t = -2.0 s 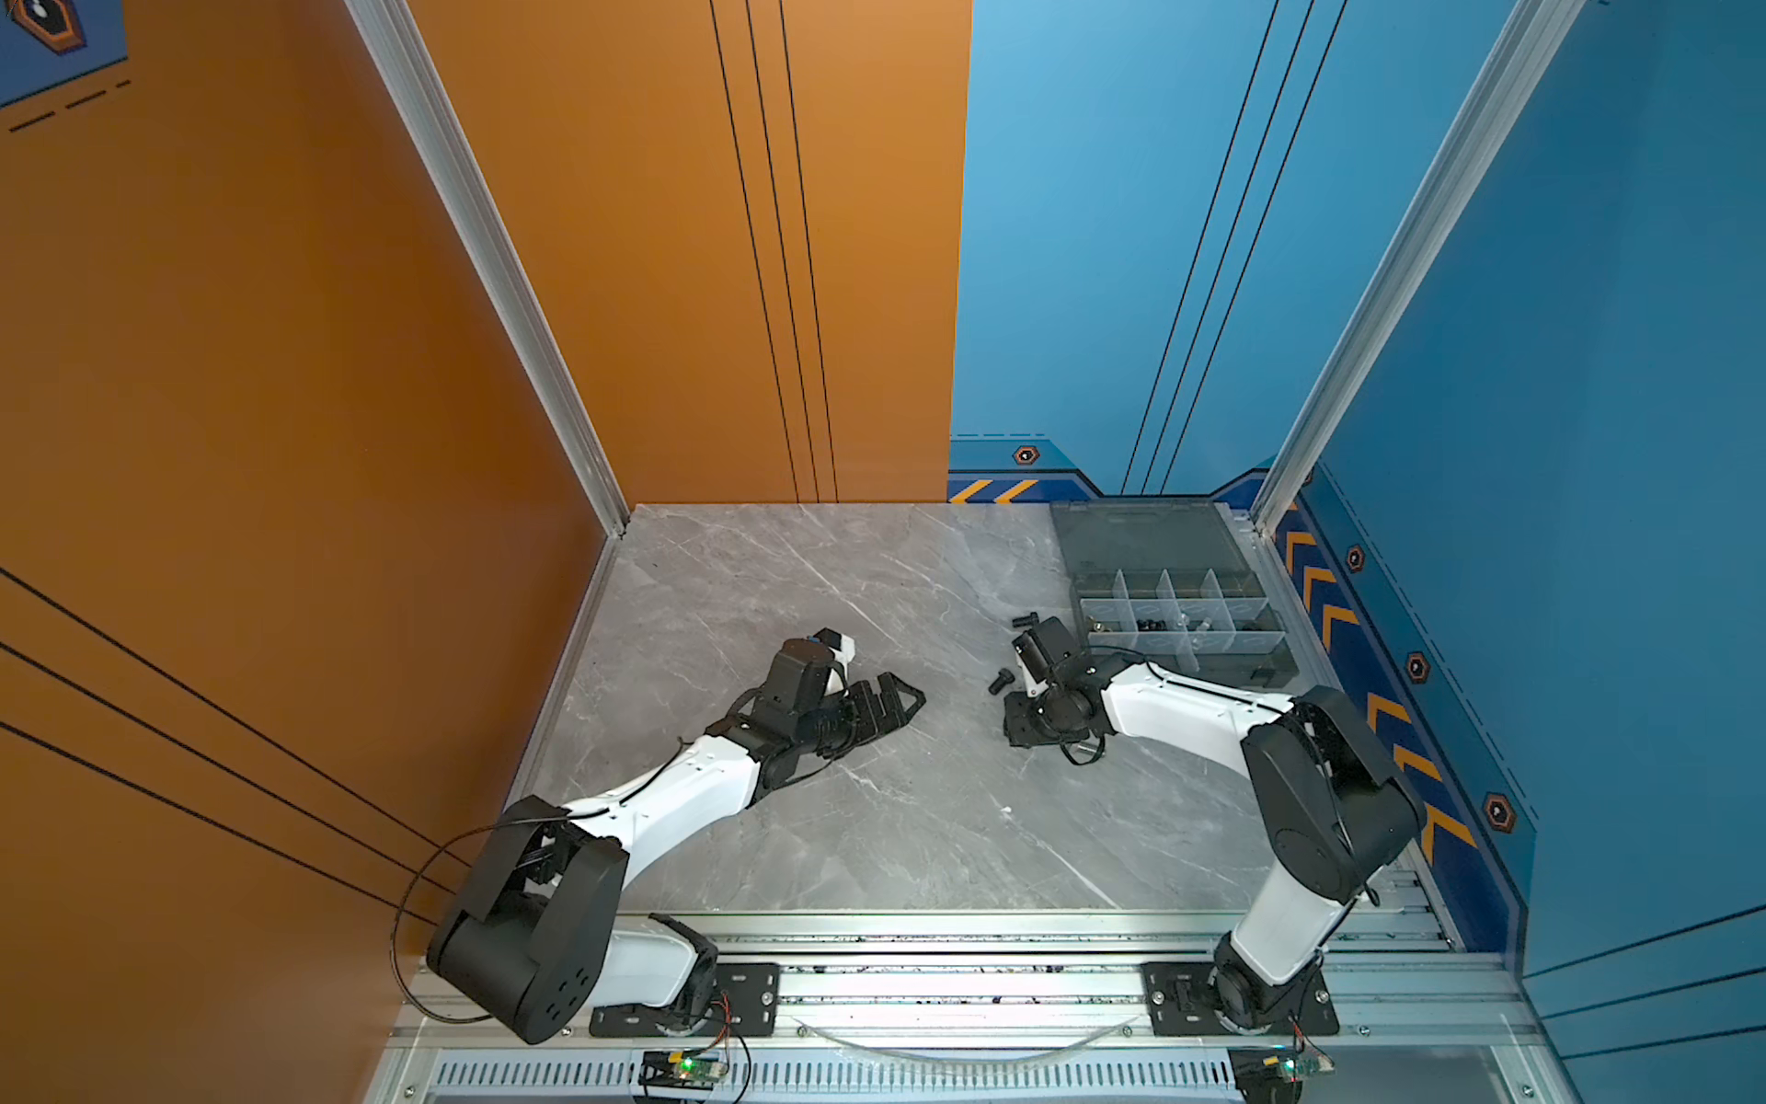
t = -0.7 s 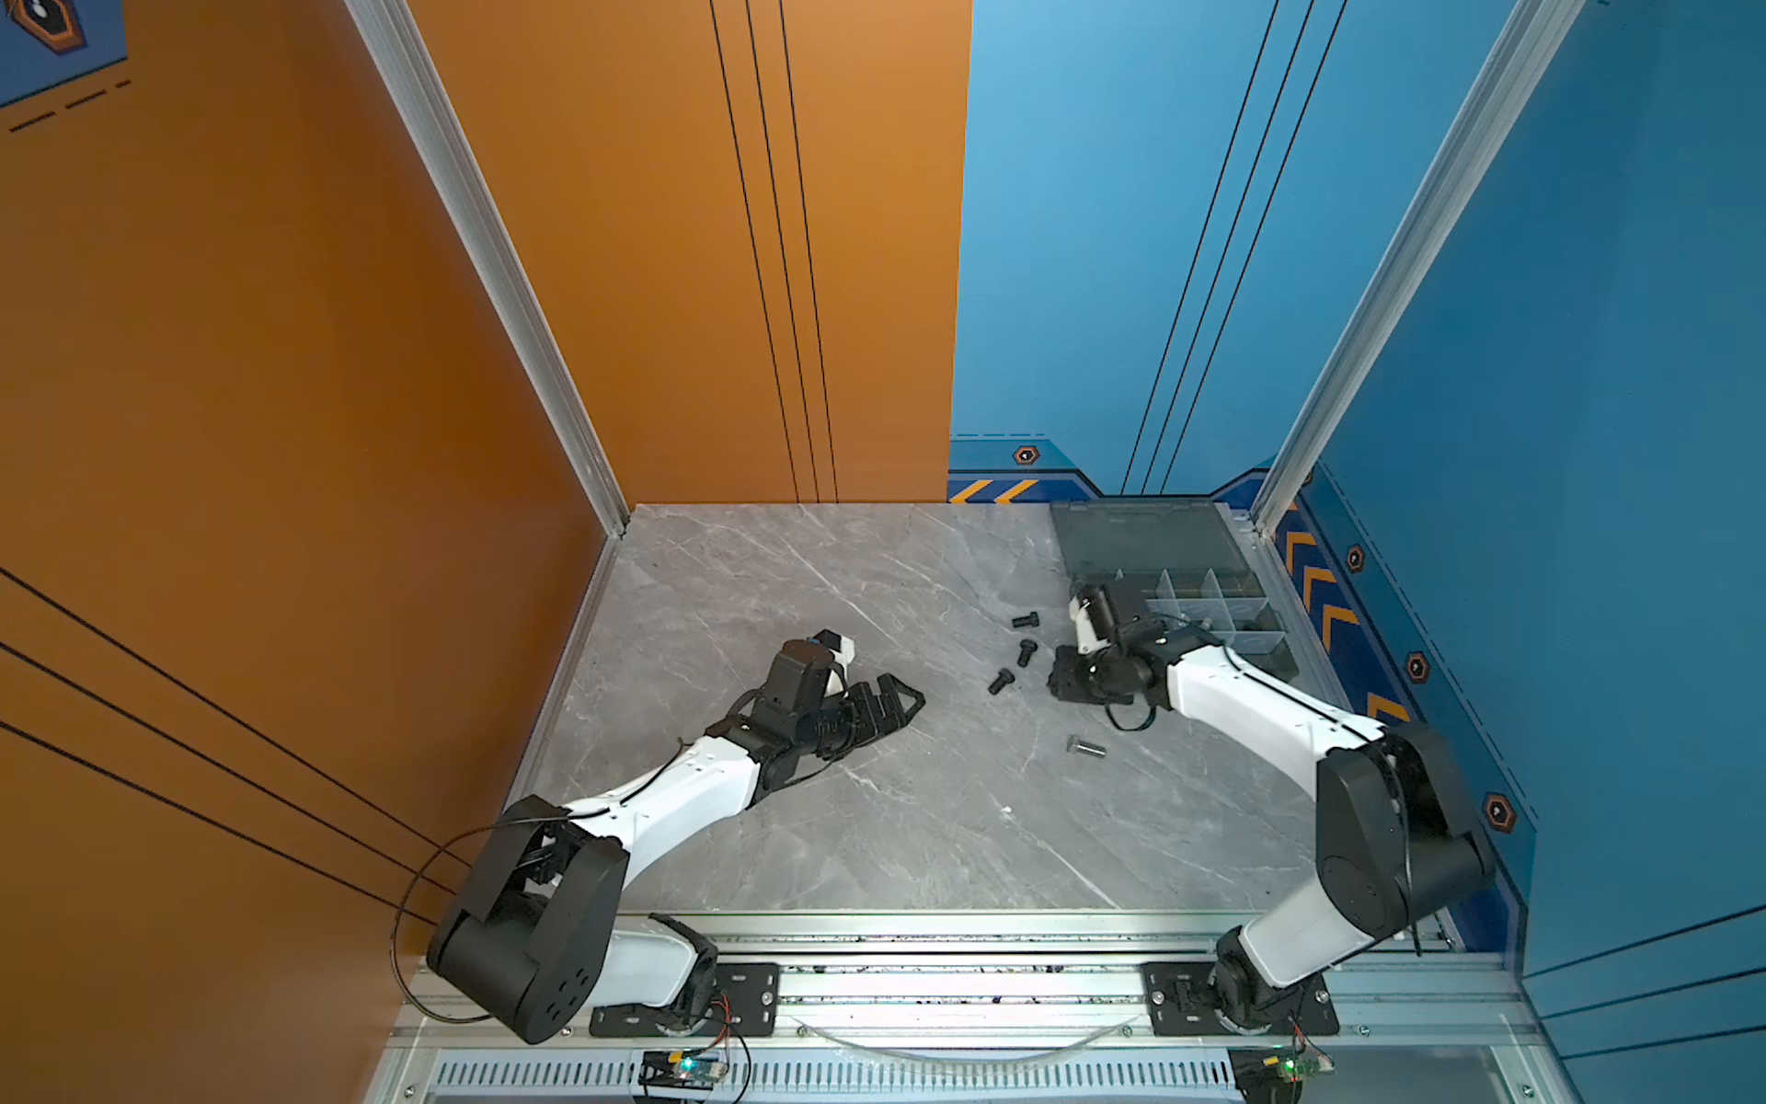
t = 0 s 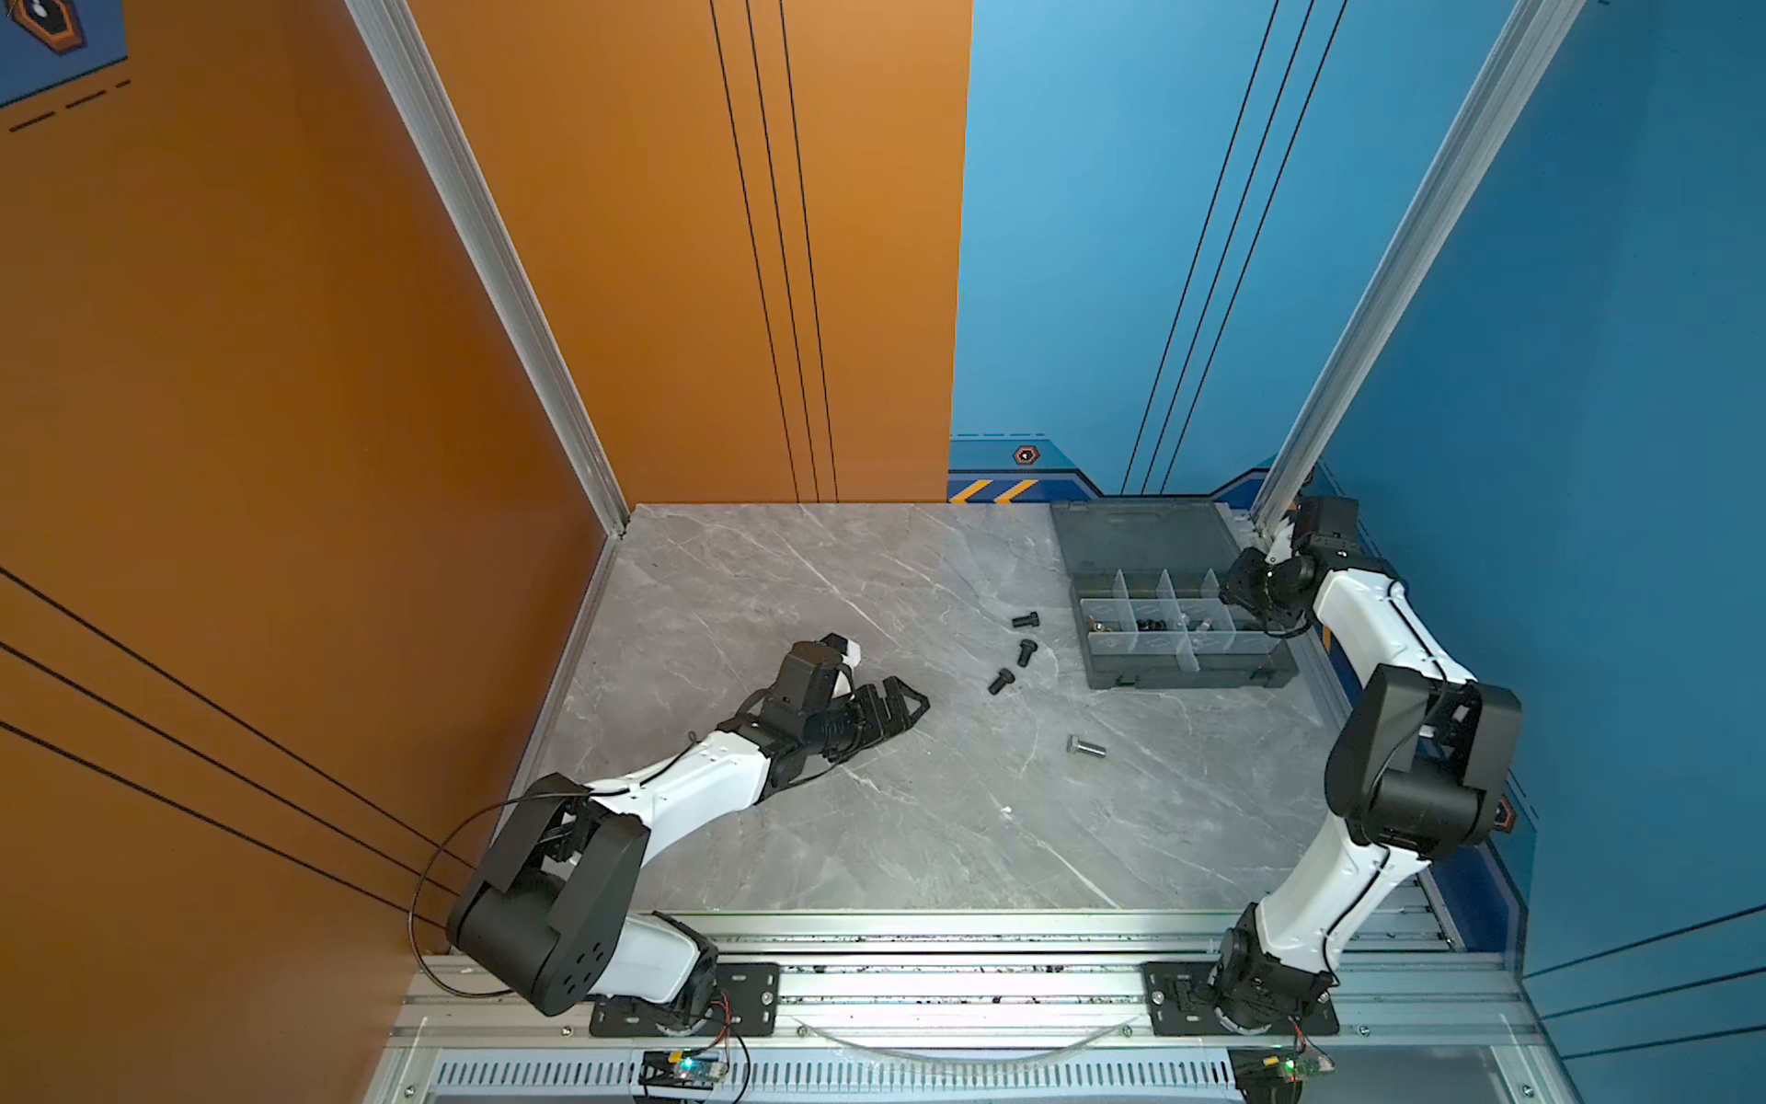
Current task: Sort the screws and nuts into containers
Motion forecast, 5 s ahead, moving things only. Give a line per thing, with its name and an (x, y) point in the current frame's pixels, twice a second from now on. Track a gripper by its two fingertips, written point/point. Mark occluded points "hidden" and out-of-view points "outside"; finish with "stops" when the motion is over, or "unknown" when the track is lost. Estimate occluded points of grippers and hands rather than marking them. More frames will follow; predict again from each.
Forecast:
robot's right gripper: (1227, 587)/(1237, 593) (1243, 596)/(1252, 603) (1249, 608)/(1258, 614) (1250, 607)/(1259, 614) (1246, 605)/(1261, 616) (1247, 581)/(1264, 594) (1121, 589)/(1146, 601) (1032, 642)/(1060, 652) (1022, 618)/(1050, 629) (1016, 621)/(1044, 632) (1018, 642)/(1045, 652)

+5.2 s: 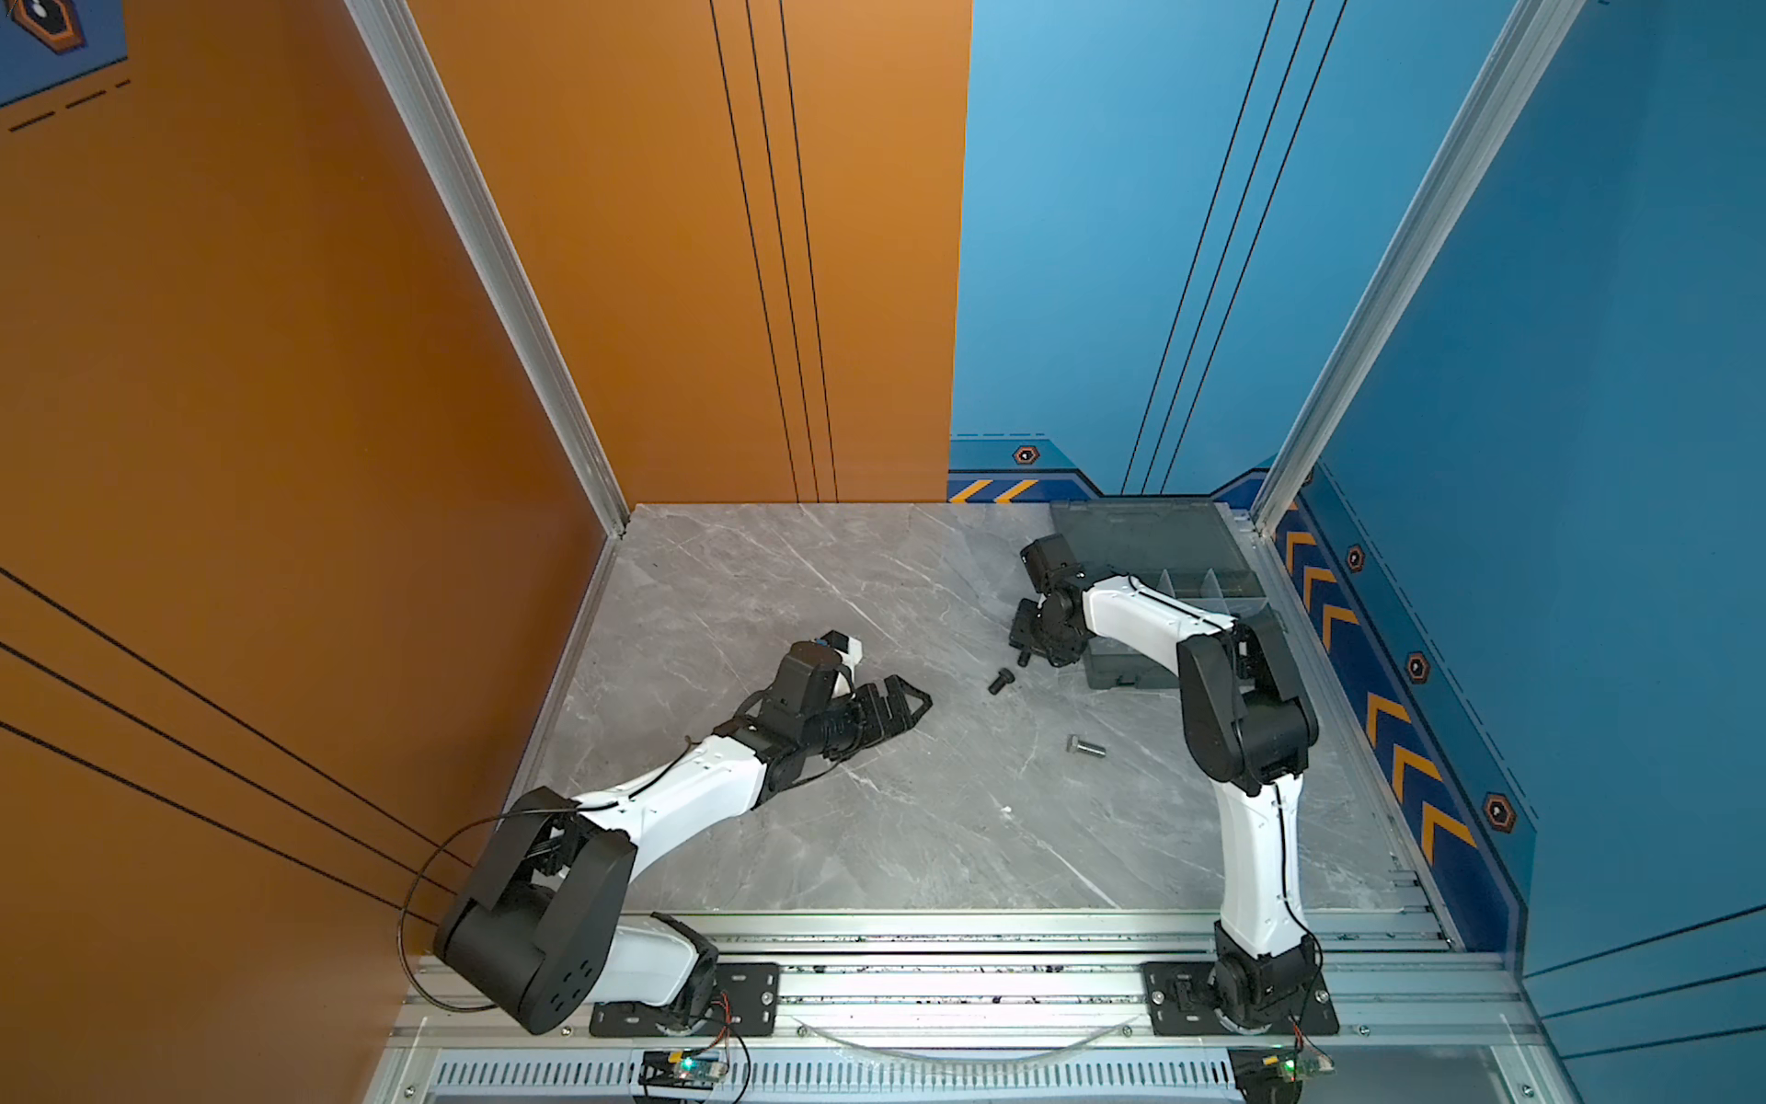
black bolt: (1027, 651) (1027, 651) (1027, 651) (1027, 656) (1085, 628) (1124, 631) (1121, 645) stops
robot's right gripper: (1017, 642)/(1044, 652) (1017, 639)/(1038, 646) (1021, 642)/(1034, 646) (1021, 643)/(1034, 646) (1053, 592)/(1066, 596) (1120, 625)/(1134, 631) stops

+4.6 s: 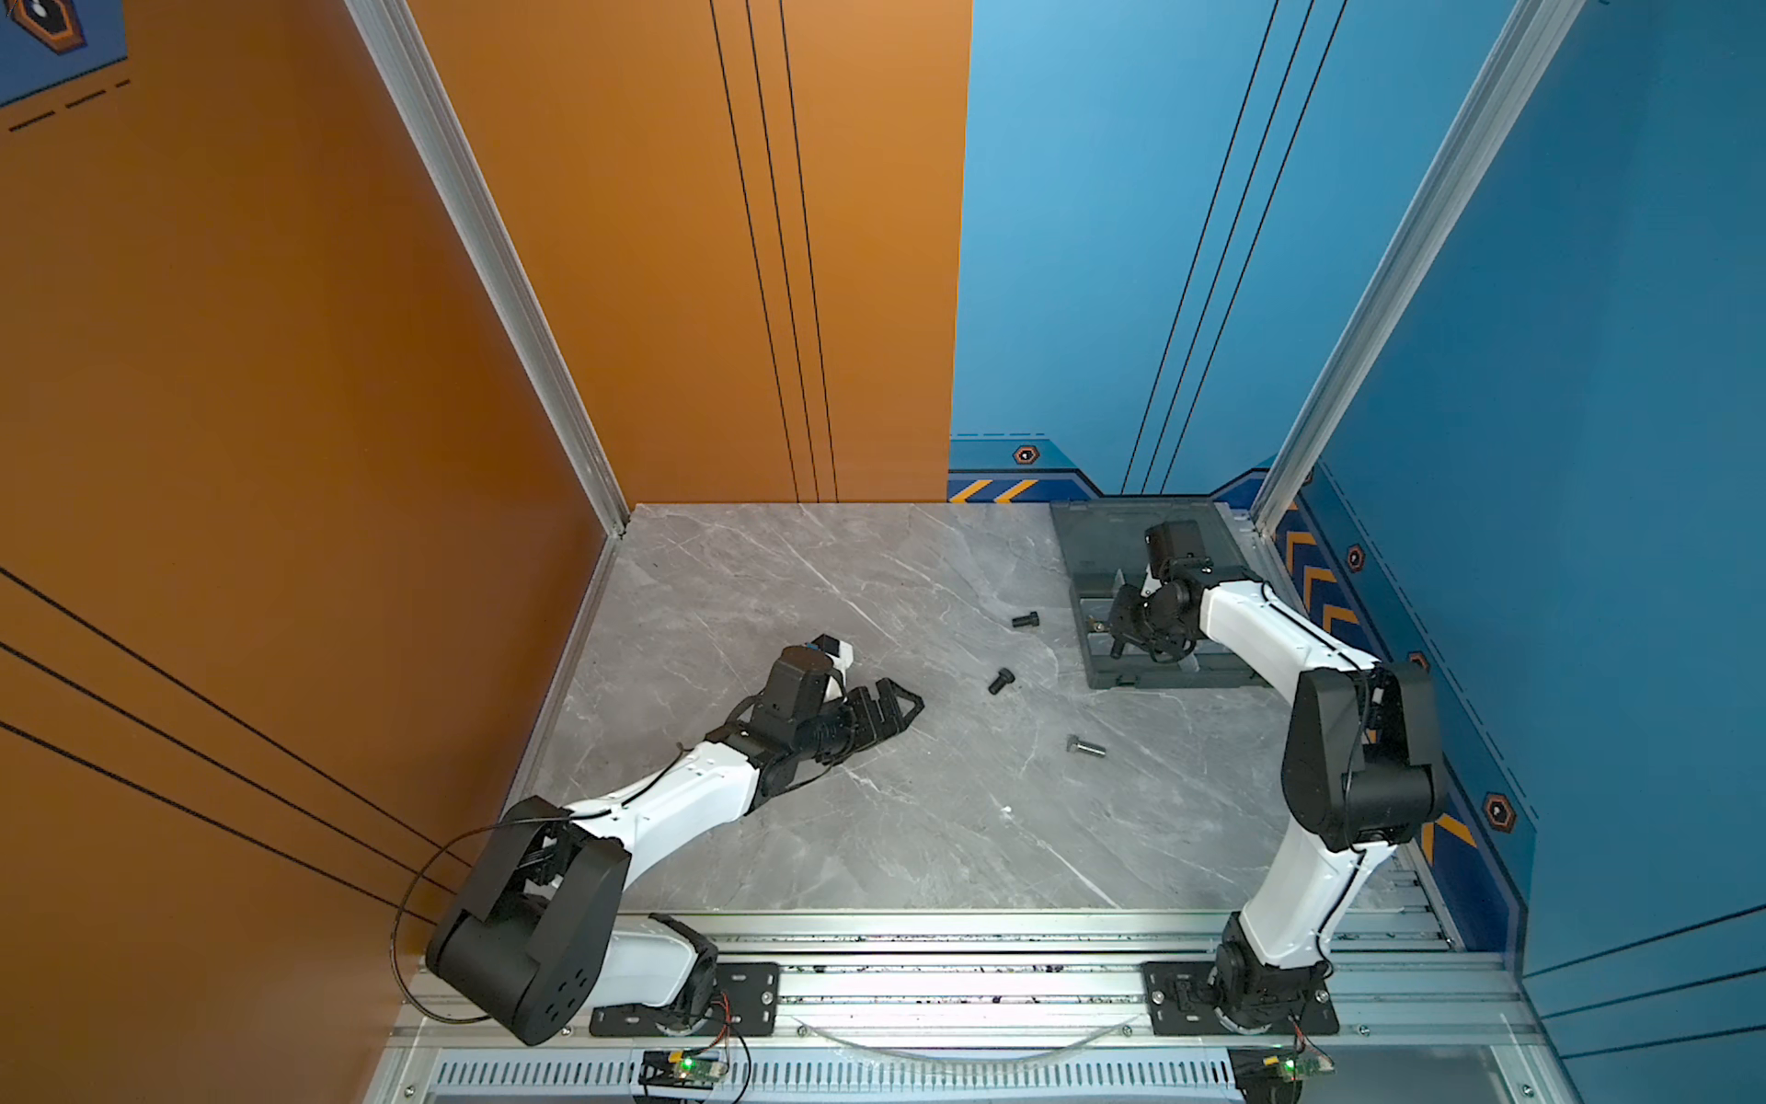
robot's right gripper: (1115, 629)/(1128, 636) (1118, 637)/(1131, 644) (1120, 638)/(1132, 647) (1118, 631)/(1139, 647) (1082, 609)/(1109, 625) (1021, 608)/(1049, 626) (999, 635)/(1029, 651) (995, 654)/(1025, 670) (998, 665)/(1026, 680) stops

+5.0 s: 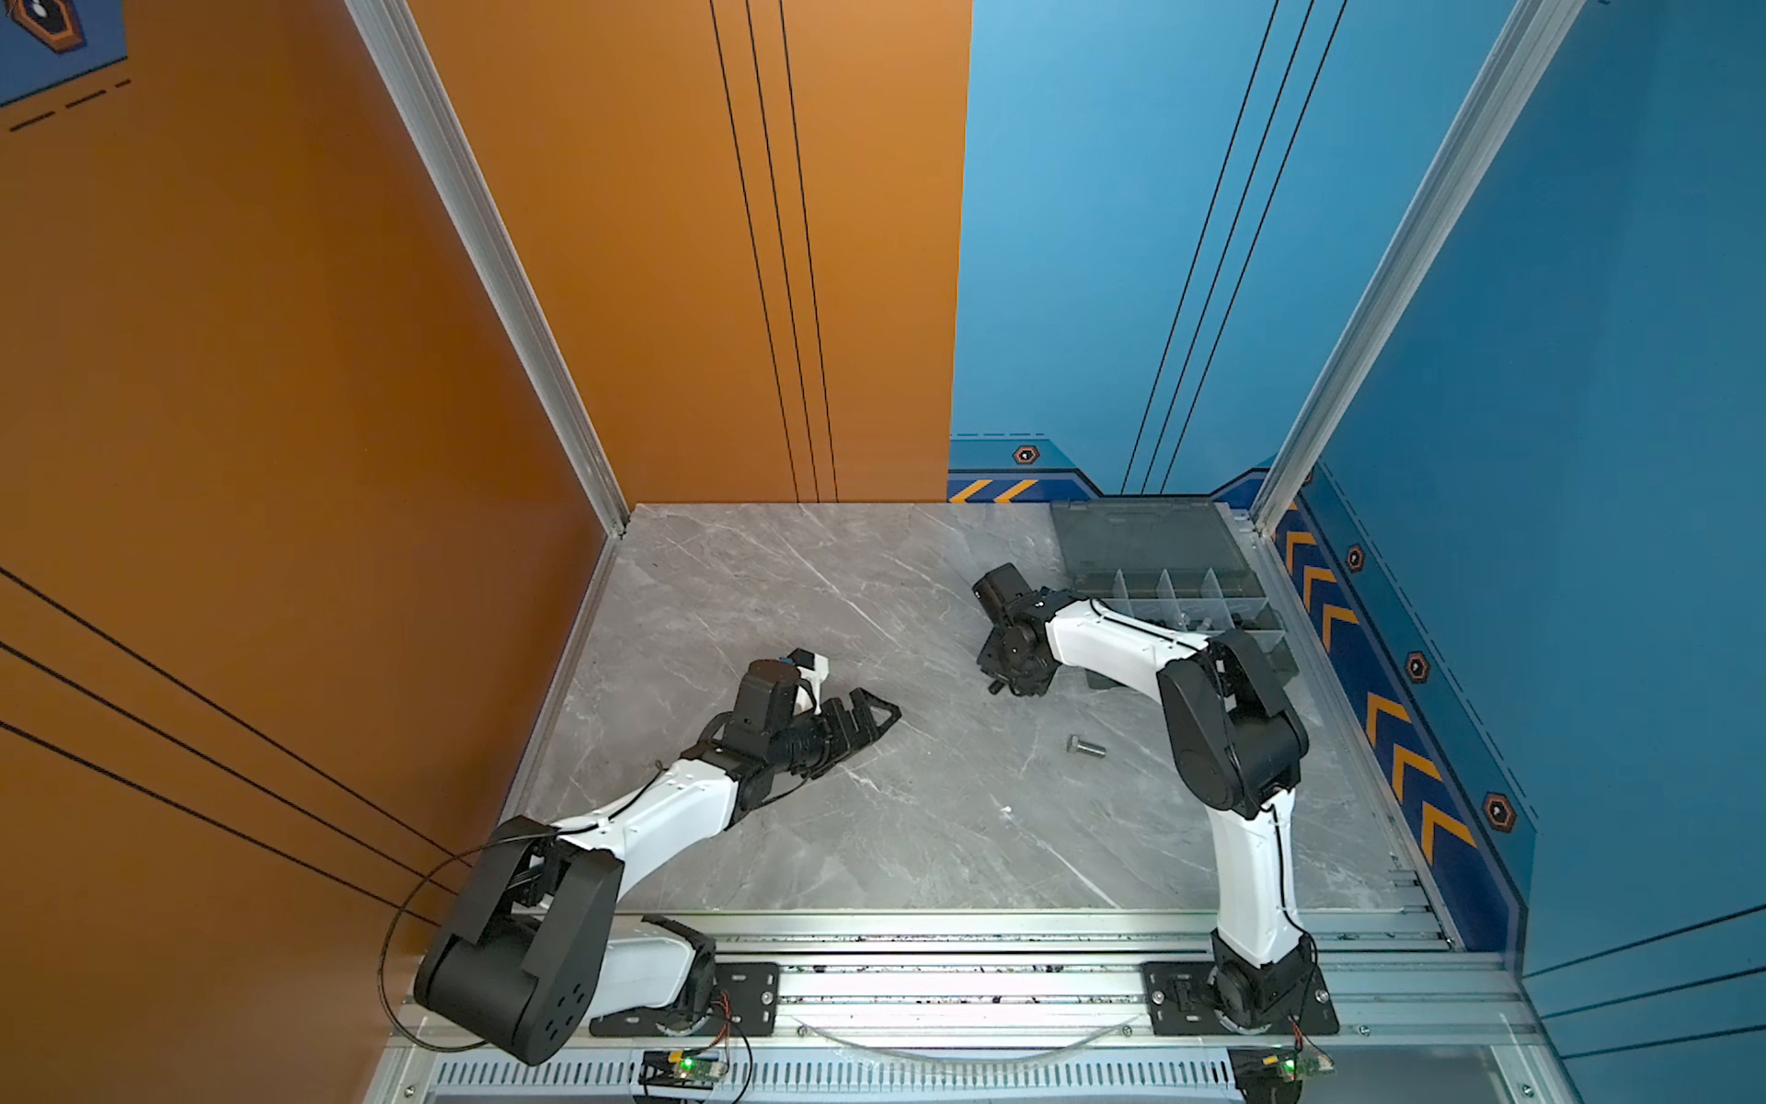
black bolt: (1002, 679) (999, 679) (1047, 635) (1110, 633) (1150, 644) (1149, 653) stops
robot's left gripper: (856, 740)/(898, 713) (852, 737)/(894, 709) (850, 739)/(892, 711) (857, 731)/(899, 703) (885, 710)/(929, 685) (912, 689)/(953, 665) (948, 659)/(985, 635) (955, 661)/(989, 634) stops
robot's right gripper: (997, 670)/(1018, 681) (1000, 672)/(1012, 678) (1034, 627)/(1046, 634) (1145, 631)/(1155, 642) (1157, 640)/(1167, 650) (1154, 641)/(1169, 657) (1147, 632)/(1167, 652) (1087, 555)/(1114, 562) (1062, 592)/(1079, 572) (1032, 628)/(1038, 604) (1032, 624)/(1036, 603)

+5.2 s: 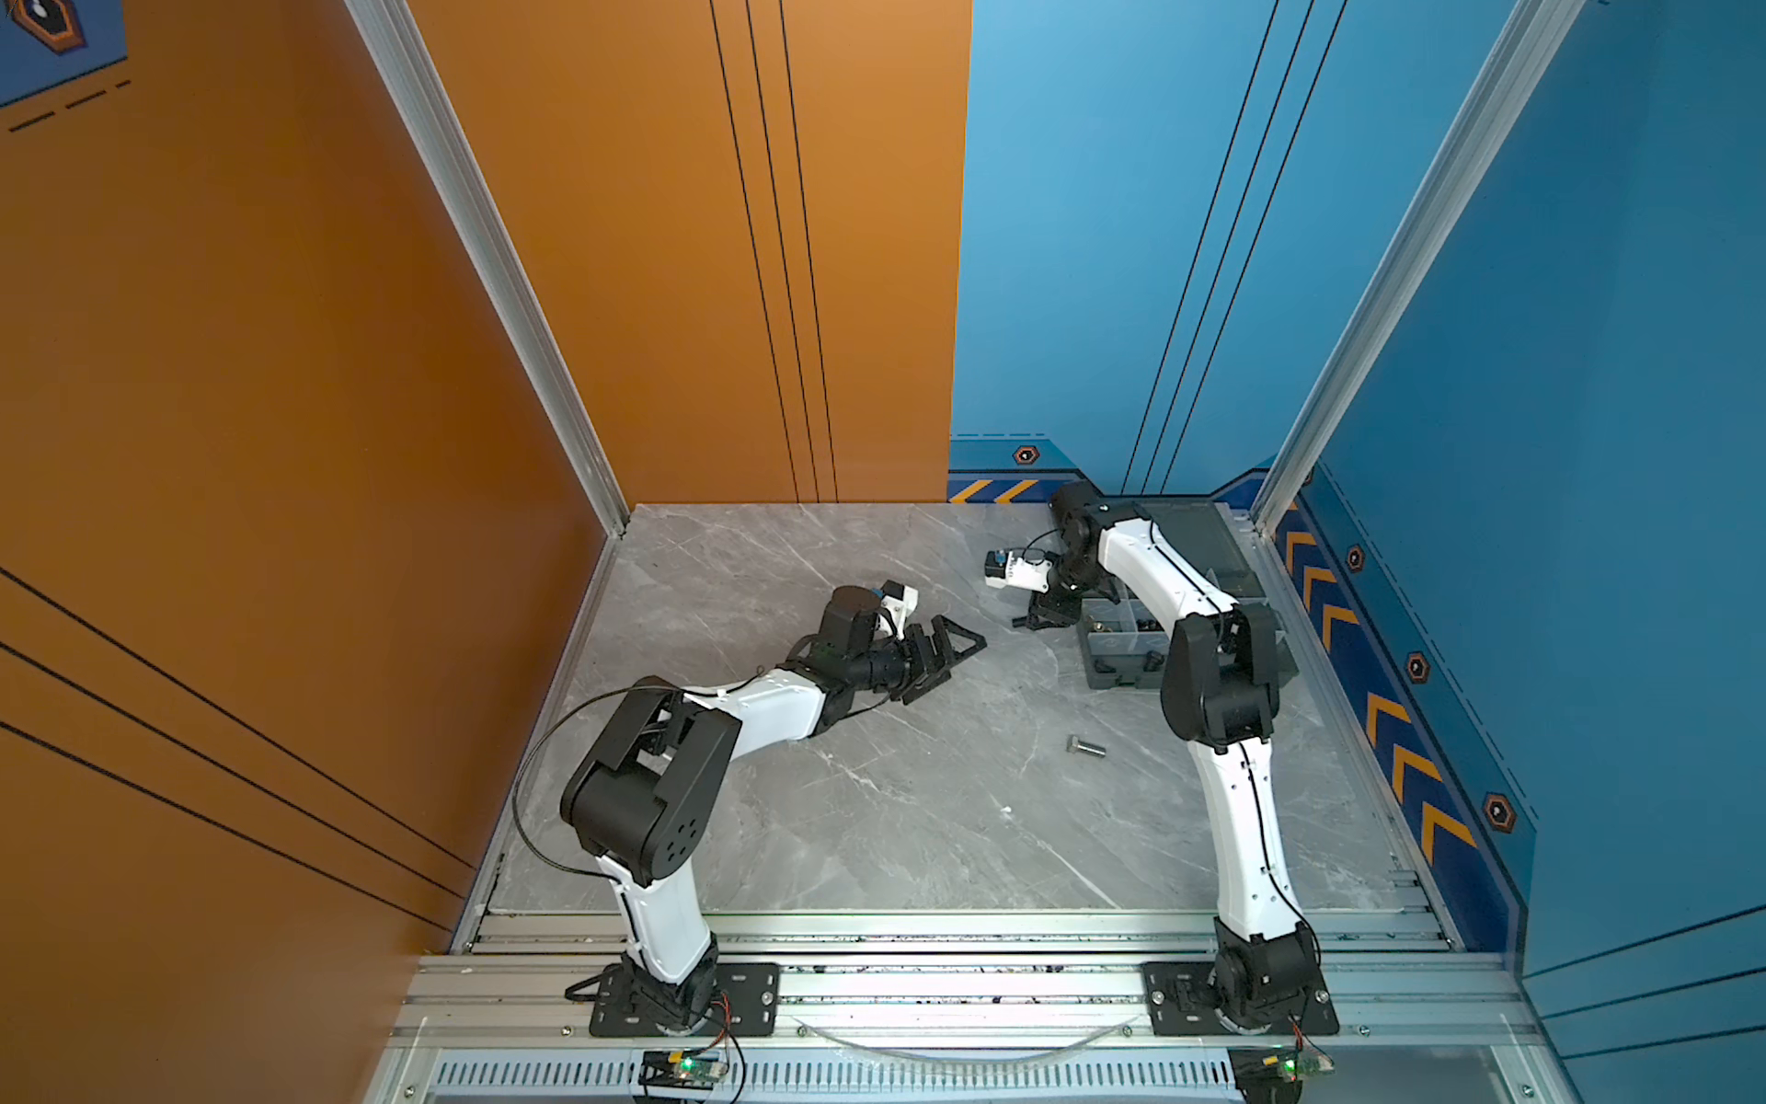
black bolt: (1024, 621) (1024, 621) (1024, 621) (1024, 623) (1065, 585) (1126, 643) stops
robot's right gripper: (1031, 626)/(1034, 605) (1029, 634)/(1032, 614) (1031, 632)/(1034, 618) (1031, 630)/(1034, 620) (1072, 597)/(1077, 585) (1133, 655)/(1139, 645) stops

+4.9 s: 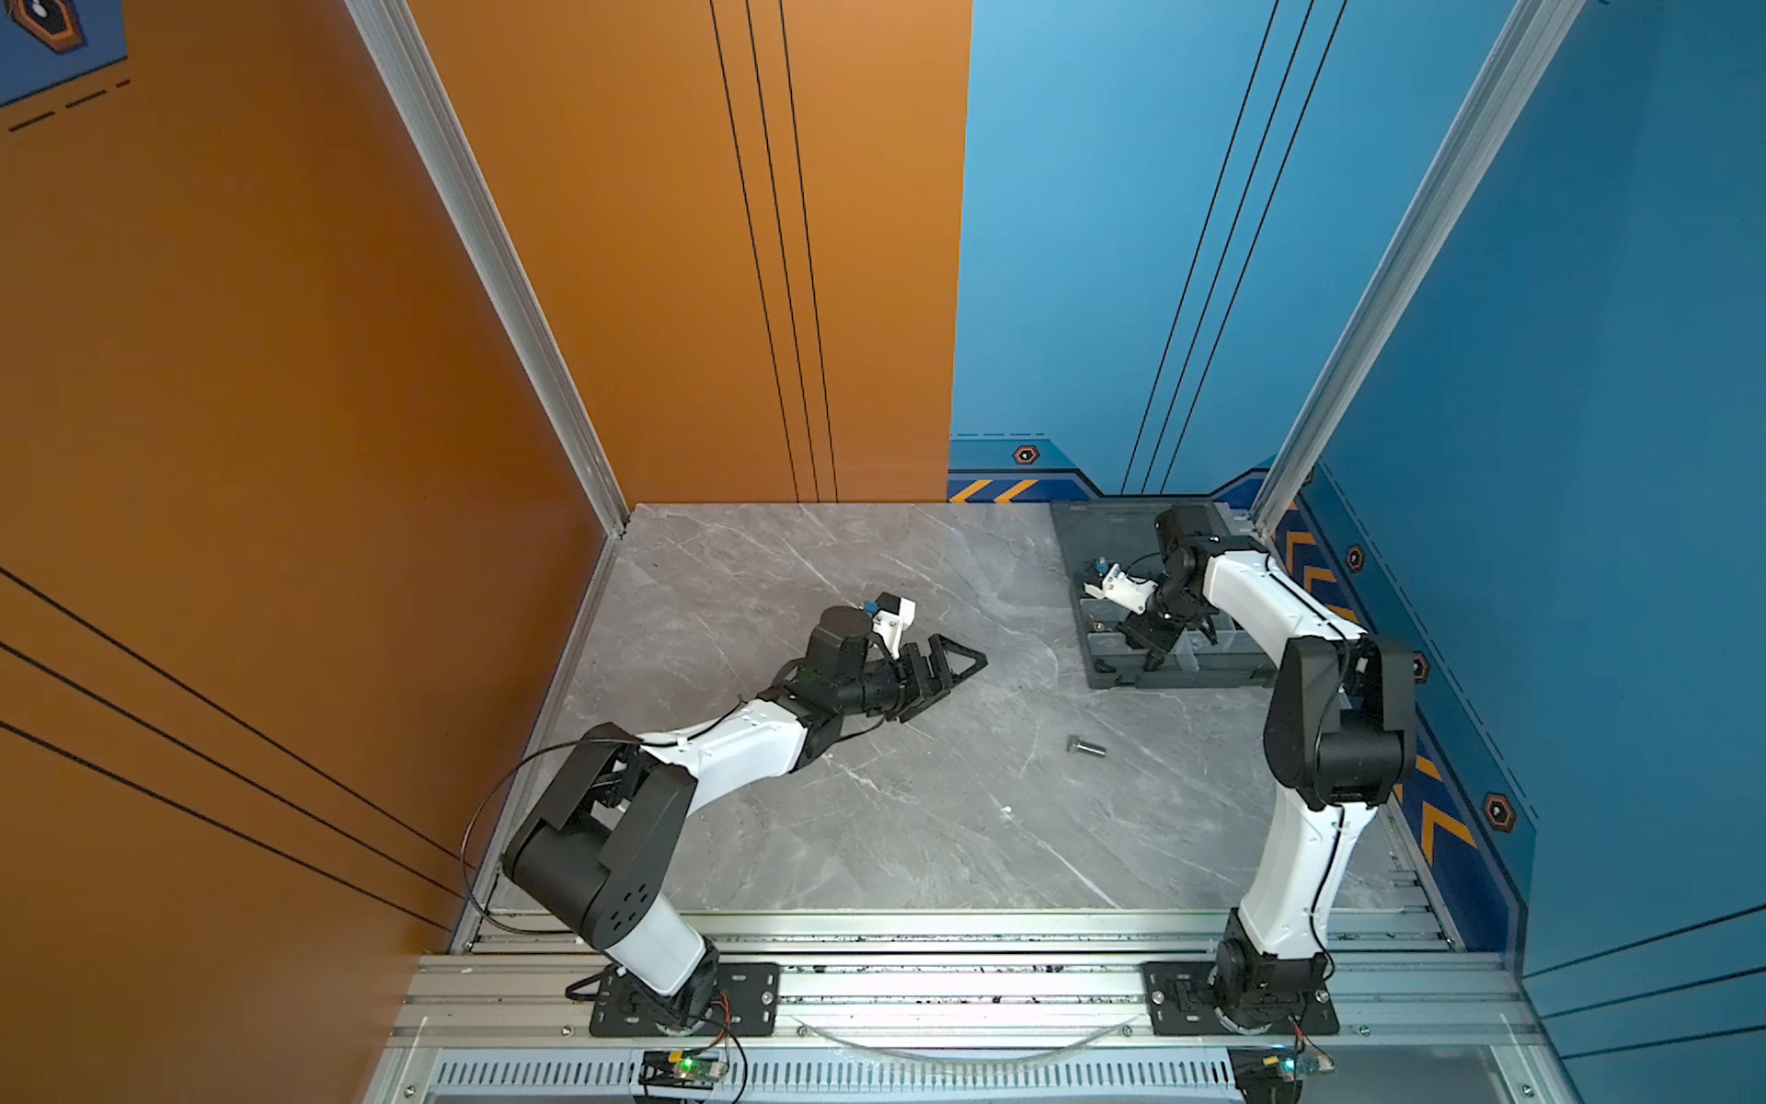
silver screw: (1085, 745) (1085, 745) (1085, 745) (1085, 745) (1085, 745) (1085, 745) (1085, 745) (1085, 746) (1100, 740) (1162, 698) hidden
robot's right gripper: (1131, 643)/(1139, 632) (1132, 643)/(1139, 632) (1133, 652)/(1145, 635) (1127, 633)/(1143, 615) (1093, 707)/(1109, 680) (1078, 741)/(1092, 712) (1078, 764)/(1090, 739) (1083, 763)/(1089, 751) (1090, 755)/(1092, 750) (1151, 700)/(1155, 696) (1234, 661)/(1240, 658)

